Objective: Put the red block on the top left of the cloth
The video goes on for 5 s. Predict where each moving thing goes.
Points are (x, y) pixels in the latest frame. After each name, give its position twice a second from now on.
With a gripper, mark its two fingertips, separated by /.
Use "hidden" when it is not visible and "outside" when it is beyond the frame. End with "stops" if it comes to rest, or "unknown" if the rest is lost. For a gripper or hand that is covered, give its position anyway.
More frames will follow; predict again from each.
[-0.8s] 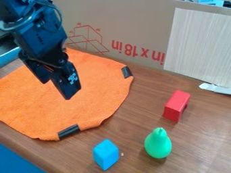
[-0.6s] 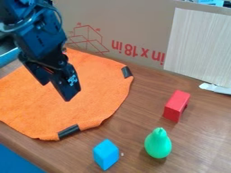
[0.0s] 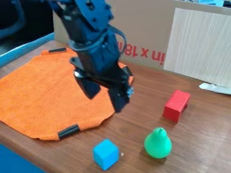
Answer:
red block: (177, 106) (177, 106) (177, 106) (177, 106) (172, 103) (160, 96) (141, 87) (111, 76) (82, 64) (71, 59) (61, 54)
robot gripper: (91, 98)/(118, 112) (121, 104)/(149, 116) (135, 106)/(164, 118) (149, 108)/(178, 120) (154, 108)/(182, 119) (146, 105)/(169, 111) (130, 98)/(150, 100) (102, 86)/(121, 86) (75, 74)/(92, 71) (66, 70)/(82, 65) (57, 65)/(73, 58)

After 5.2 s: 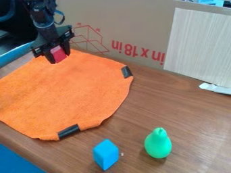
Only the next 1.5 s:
red block: (57, 52) (60, 56) (62, 59) (65, 62)
robot gripper: (53, 64)/(69, 55) (56, 67)/(73, 59) (59, 71)/(77, 62) (62, 74)/(82, 65)

